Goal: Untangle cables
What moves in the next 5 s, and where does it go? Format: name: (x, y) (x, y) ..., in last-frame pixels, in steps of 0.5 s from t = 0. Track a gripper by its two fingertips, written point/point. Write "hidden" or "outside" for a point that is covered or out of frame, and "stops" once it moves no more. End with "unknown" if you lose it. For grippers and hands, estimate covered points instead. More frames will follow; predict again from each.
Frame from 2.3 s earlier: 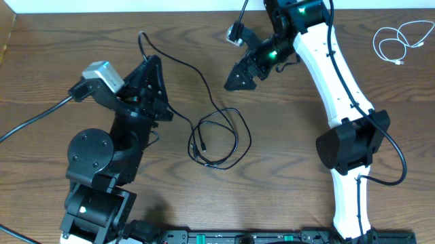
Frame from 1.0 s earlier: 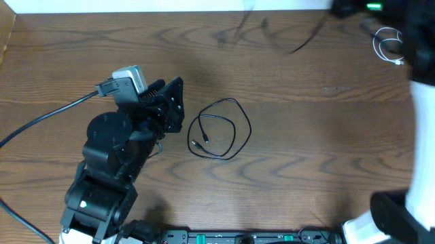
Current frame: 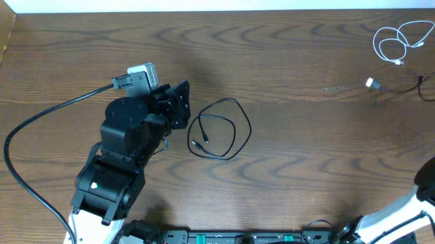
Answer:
black cable with large plug: (410, 87) (409, 81) stops
thin black cable: (219, 131) (219, 131) (219, 131) (219, 131) (219, 131) (219, 131) (220, 131) (226, 129) (231, 125) stops
robot's left gripper: (170, 86)/(186, 84) (174, 85)/(190, 82) (175, 84)/(191, 81) (177, 99)/(192, 96) (168, 119)/(183, 115) (159, 119)/(174, 114) (146, 123)/(162, 116) (146, 124)/(162, 117) (147, 125)/(162, 118) (170, 119)/(186, 114) (201, 123)/(215, 119)
robot's right gripper: outside outside outside (343, 39)/(368, 49) (267, 67)/(298, 65) (229, 118)/(256, 114) (229, 136)/(255, 129) (251, 129)/(251, 129) (258, 113)/(258, 113) (263, 100)/(268, 100) (273, 101)/(283, 102)

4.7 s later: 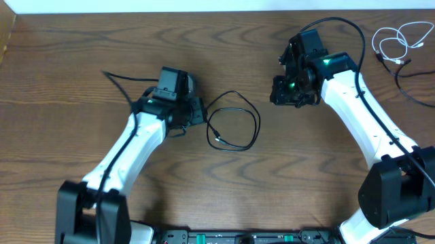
thin black cable: (232, 123) (232, 123) (234, 123) (236, 120) (237, 118) (234, 116) (228, 114) stops
robot's left gripper: (190, 115)/(205, 111) (202, 124)/(215, 122) (206, 126)/(215, 125) (216, 109)/(217, 109) (213, 97)/(215, 97) (213, 98)/(214, 97) (201, 88)/(202, 88) (204, 86)/(205, 85) stops
robot's right gripper: (271, 99)/(280, 99) (273, 102)/(283, 102) (273, 102)/(284, 102) (268, 97)/(276, 98) (253, 95)/(266, 94) (250, 117)/(260, 117) (245, 116)/(251, 117) (243, 117)/(249, 119) (241, 124)/(248, 125) (248, 124)/(257, 125) (251, 128)/(255, 128)

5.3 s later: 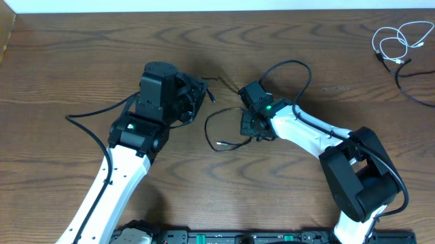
thin black cable: (229, 115) (260, 111) (384, 110) (430, 132) (430, 139) (431, 146) (432, 150) stops
robot's left gripper: (204, 85)/(205, 84) (198, 102)/(212, 80) (193, 108)/(213, 91) (193, 108)/(213, 91) (188, 106)/(212, 92) (165, 111)/(196, 98) stops
robot's right gripper: (252, 129)/(252, 129) (295, 98)/(295, 98) (424, 59)/(424, 59) outside outside (329, 85)/(367, 84) (332, 109)/(376, 105) (325, 101)/(365, 95) (316, 140)/(353, 132) (324, 137)/(362, 133) (324, 137)/(362, 133)

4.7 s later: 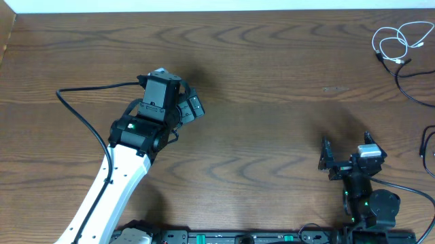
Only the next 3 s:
robot's left gripper: (164, 111)/(195, 98) (164, 111)/(195, 98) (146, 116)/(179, 101) (100, 131)/(136, 120) (109, 134)/(145, 128) (117, 141)/(151, 135) (117, 141)/(151, 135)

